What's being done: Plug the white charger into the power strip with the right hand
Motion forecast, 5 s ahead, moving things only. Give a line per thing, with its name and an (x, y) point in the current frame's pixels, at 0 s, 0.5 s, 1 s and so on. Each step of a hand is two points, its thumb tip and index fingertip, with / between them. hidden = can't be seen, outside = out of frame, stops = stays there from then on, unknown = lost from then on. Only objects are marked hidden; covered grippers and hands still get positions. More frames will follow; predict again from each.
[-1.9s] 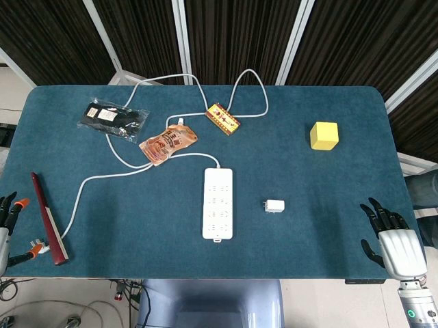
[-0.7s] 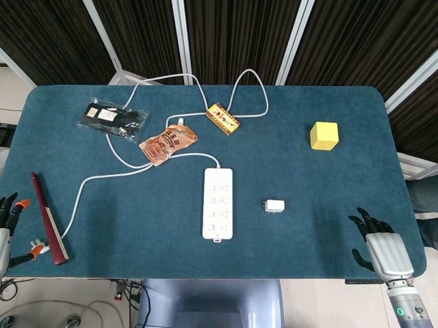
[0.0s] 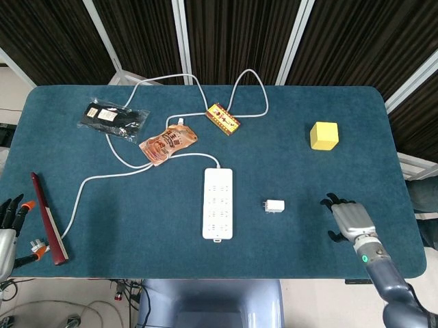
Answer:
white charger: (274, 206) (274, 206) (274, 206) (274, 206) (274, 206) (274, 206) (274, 206) (274, 206) (269, 205) (263, 204) (261, 204)
right robot hand: (329, 232)/(321, 203) (309, 226)/(300, 198) (306, 230)/(298, 202) (303, 231)/(294, 205) (299, 233)/(290, 206) (297, 232)/(288, 205) (294, 233)/(285, 205) (292, 232)/(283, 204) (288, 232)/(278, 204) (282, 230)/(273, 203) (290, 219)/(283, 183)

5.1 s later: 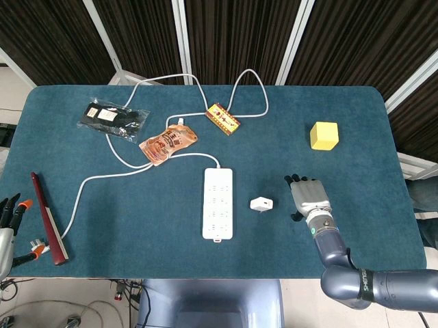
white charger: (261, 204) (261, 204) (261, 204) (261, 204) (261, 204) (261, 204) (260, 204) (257, 202) (252, 197) (247, 193) (232, 184)
right robot hand: (292, 216)/(285, 178) (275, 217)/(274, 181) (265, 215)/(267, 186) (263, 214)/(265, 192) (262, 210)/(263, 196) (261, 210)/(263, 196) (260, 210)/(262, 196) (257, 208)/(259, 193) (254, 203)/(253, 189) (249, 199)/(248, 185) (233, 192)/(233, 178)

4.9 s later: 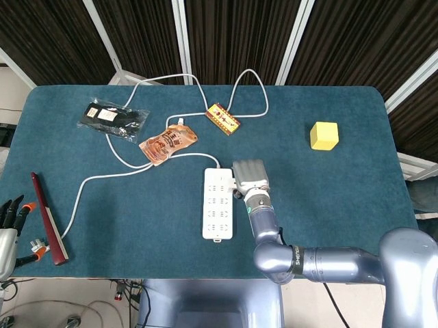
white charger: (234, 184) (222, 183) (225, 182) (227, 182) (228, 183) (227, 184) (227, 184) (226, 186) (224, 187) stops
right robot hand: (235, 192)/(235, 178) (224, 191)/(223, 177) (227, 189)/(227, 176) (228, 189)/(227, 176) (228, 190)/(228, 177) (228, 191)/(228, 178) (228, 192)/(227, 178) (227, 193)/(225, 180) (225, 194)/(224, 181) stops

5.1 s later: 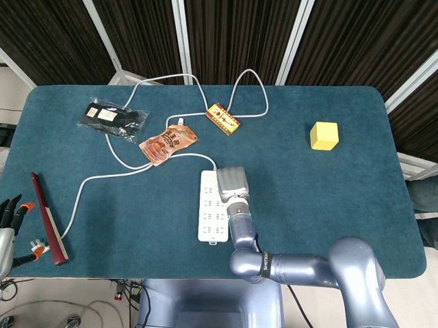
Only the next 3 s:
right robot hand: (222, 197)/(221, 183) (222, 198)/(220, 184) (220, 200)/(218, 186) (221, 201)/(218, 185) (222, 205)/(216, 173) (229, 200)/(223, 160) (269, 194)/(269, 151)

